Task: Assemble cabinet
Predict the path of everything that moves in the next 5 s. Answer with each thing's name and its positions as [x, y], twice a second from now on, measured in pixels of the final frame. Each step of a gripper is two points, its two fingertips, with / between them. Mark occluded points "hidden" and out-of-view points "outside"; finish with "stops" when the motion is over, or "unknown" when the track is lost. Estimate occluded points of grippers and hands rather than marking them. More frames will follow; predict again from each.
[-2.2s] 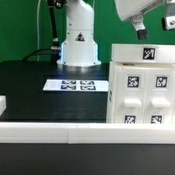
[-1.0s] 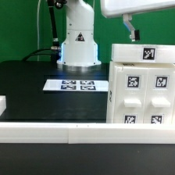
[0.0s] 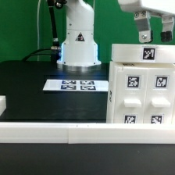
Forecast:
gripper: [148, 41]/[167, 41] [153, 48]/[154, 50] [150, 48]/[146, 50] [147, 49]/[146, 50] [142, 49]/[151, 50] [137, 48]/[160, 49] [133, 49]/[162, 49] [130, 50]/[162, 49] [131, 51]/[161, 48] [134, 51]/[158, 47] [138, 51]/[155, 47]

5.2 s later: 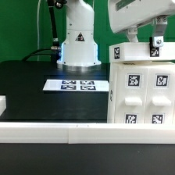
gripper: [137, 51]/[155, 47] [140, 51]/[153, 47] [142, 51]/[152, 48] [143, 41]/[161, 32] [143, 40]/[169, 31] [142, 38]/outside [139, 39]/outside [140, 37]/outside [141, 37]/[169, 36] [150, 37]/[157, 40] [153, 43]/[143, 45]

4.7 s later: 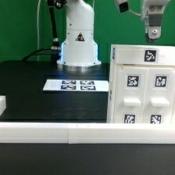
white cabinet top: [146, 55] [146, 55] [146, 55] [146, 55] [145, 55] [145, 55] [147, 56] [145, 55] [142, 54] [142, 53] [144, 53]
gripper: [154, 37]/[151, 41] [153, 47]/[140, 48] [150, 51]/[140, 52] [147, 51]/[141, 52] [141, 51]/[146, 52] [133, 51]/[151, 52] [132, 51]/[159, 52] [129, 51]/[159, 52] [126, 50]/[156, 50] [134, 50]/[158, 49] [138, 50]/[154, 49]

